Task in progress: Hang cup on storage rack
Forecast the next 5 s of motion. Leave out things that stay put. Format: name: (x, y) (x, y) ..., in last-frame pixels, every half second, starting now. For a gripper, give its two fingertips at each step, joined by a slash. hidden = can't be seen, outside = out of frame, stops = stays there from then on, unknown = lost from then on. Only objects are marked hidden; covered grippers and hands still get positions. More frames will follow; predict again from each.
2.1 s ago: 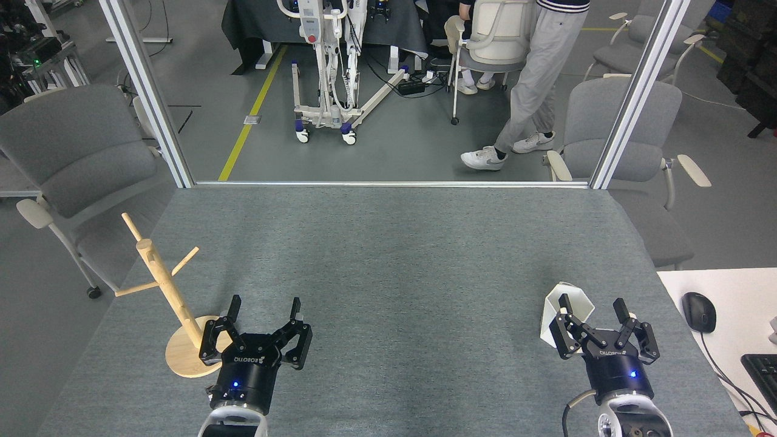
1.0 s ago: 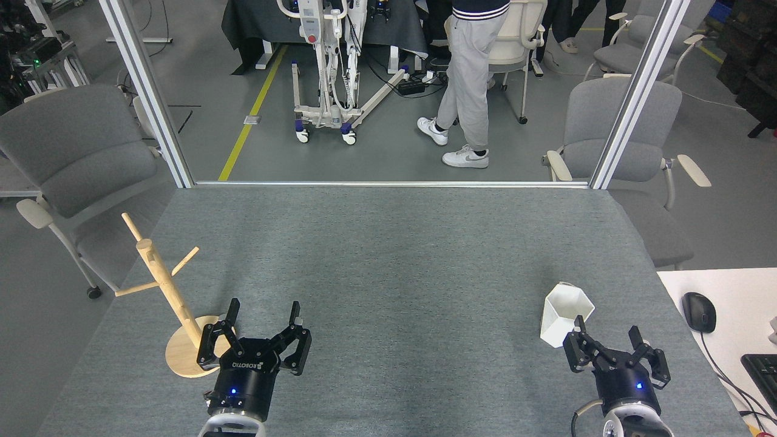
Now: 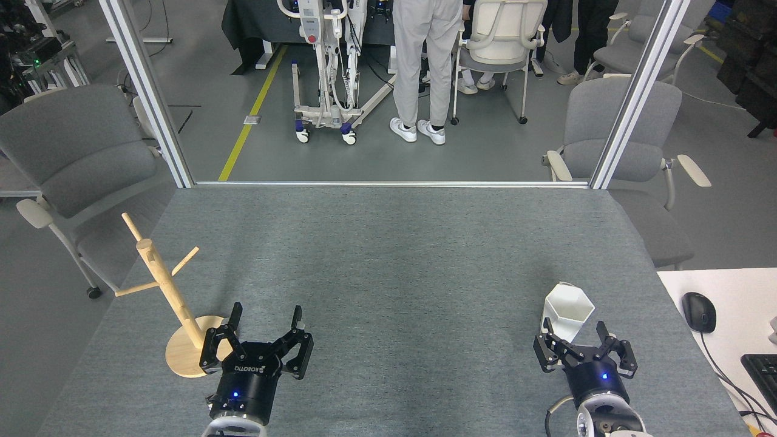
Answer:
white hexagonal cup: (566, 314) (566, 314) (565, 312) (564, 310) (562, 306) (557, 304) (578, 265) (609, 231) (609, 221) (592, 226) (542, 229)
robot's left gripper: (245, 303)/(299, 306) (244, 304)/(299, 307) (244, 305)/(298, 309) (245, 306)/(299, 310) (245, 305)/(299, 309) (249, 303)/(302, 307) (250, 297)/(304, 302) (315, 291)/(369, 311) (390, 296)/(441, 328) (448, 299)/(495, 342) (461, 292)/(503, 335)
robot's right gripper: (600, 325)/(551, 322) (596, 315)/(548, 312) (591, 311)/(545, 307) (591, 311)/(545, 307) (581, 298)/(548, 295) (573, 293)/(547, 291) (597, 253)/(567, 251) (632, 218)/(599, 215) (633, 206)/(599, 202) (609, 214)/(579, 210) (562, 214)/(532, 210)

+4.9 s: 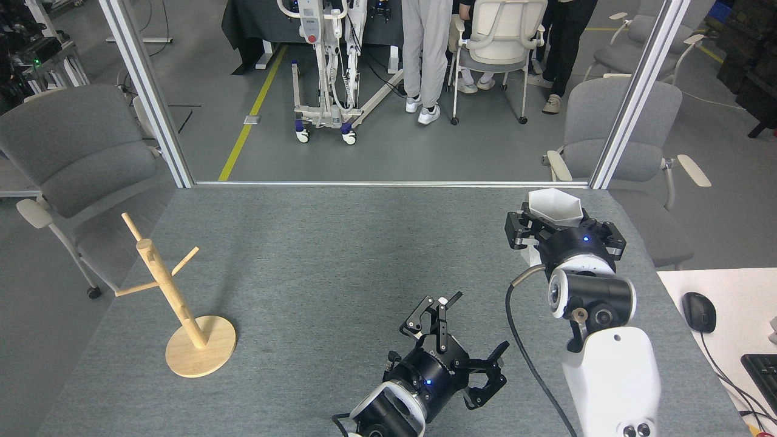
white hexagonal cup: (551, 226) (496, 243) (468, 247) (445, 251) (439, 261) stops
robot's left gripper: (465, 296)/(507, 341) (436, 265)/(479, 301) (436, 263)/(479, 298) (429, 258)/(473, 291) (428, 256)/(471, 289) (436, 256)/(467, 279) (449, 265)/(453, 268) stops
robot's right gripper: (569, 212)/(539, 209) (512, 230)/(485, 228) (485, 233)/(460, 233) (457, 238)/(434, 238) (450, 254)/(427, 251) (451, 267)/(427, 262) (450, 270)/(425, 264) (465, 278)/(407, 266) (463, 275)/(405, 263) stops

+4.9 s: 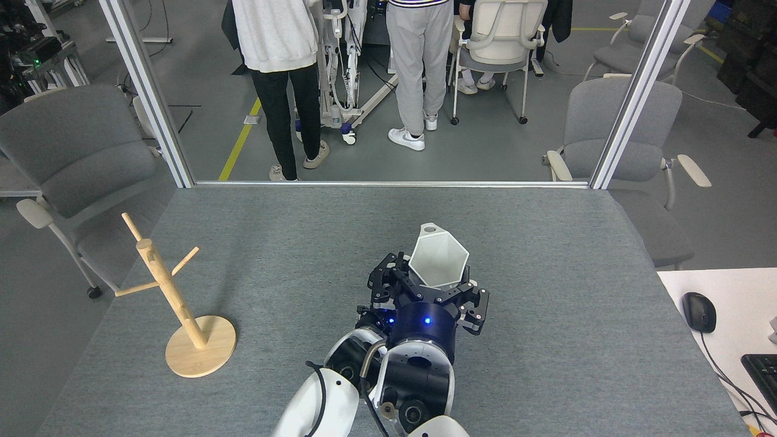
white hexagonal cup: (437, 263) (437, 263) (435, 260) (438, 266) (428, 266) (373, 277) (302, 307) (236, 324) (209, 343) (166, 345) (142, 342)
robot's left gripper: (448, 267)/(452, 270) (448, 267)/(452, 270) (444, 265)/(448, 268) (451, 270)/(455, 273) (445, 266)/(449, 269) (385, 279)/(387, 280) (316, 304)/(318, 306) (257, 316)/(260, 317) (237, 337)/(240, 339) (189, 333)/(192, 334) (169, 330)/(170, 330)
robot's right gripper: (463, 271)/(404, 258) (463, 271)/(404, 258) (461, 257)/(403, 244) (592, 48)/(485, 12) (700, 94)/(622, 68) (702, 263)/(645, 253) (680, 307)/(624, 302) (676, 311)/(621, 304) (656, 302)/(603, 297) (646, 291)/(594, 285) (643, 290)/(591, 284)

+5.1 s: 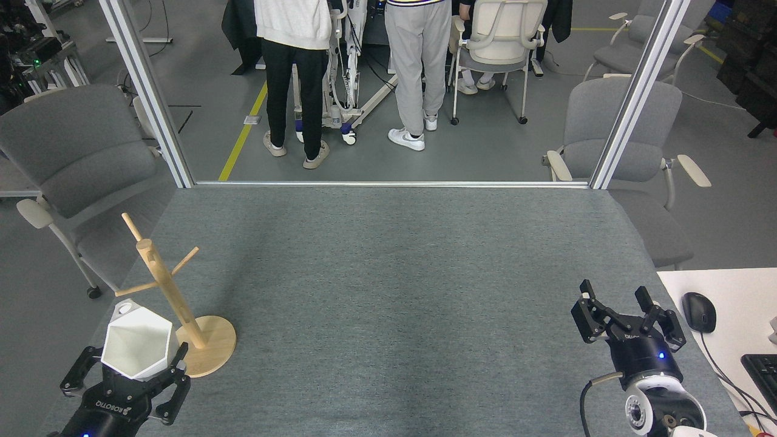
white hexagonal cup: (138, 341) (140, 334) (126, 331) (107, 328) (107, 328) (111, 323) (121, 318) (136, 315) (145, 312) (156, 315) (161, 321)
robot's left gripper: (167, 330)/(168, 331) (166, 325)/(166, 325) (152, 322)/(153, 322) (130, 316)/(131, 316) (132, 318)/(133, 318) (136, 315)/(137, 315) (142, 312)/(143, 312) (157, 307)/(165, 310) (140, 302)/(189, 319) (140, 306)/(191, 323) (142, 316)/(193, 333)

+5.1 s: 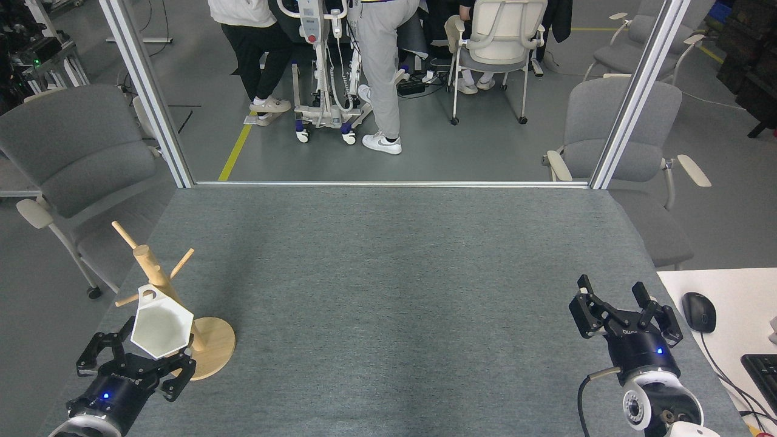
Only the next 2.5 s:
robot's left gripper: (143, 318)/(193, 334) (152, 332)/(201, 346) (181, 350)/(227, 363) (247, 360)/(291, 373) (303, 317)/(351, 329) (312, 277)/(360, 287)
robot's right gripper: (637, 286)/(586, 280) (640, 286)/(589, 280) (639, 285)/(589, 279) (640, 285)/(589, 280) (642, 278)/(590, 273) (619, 281)/(568, 279)

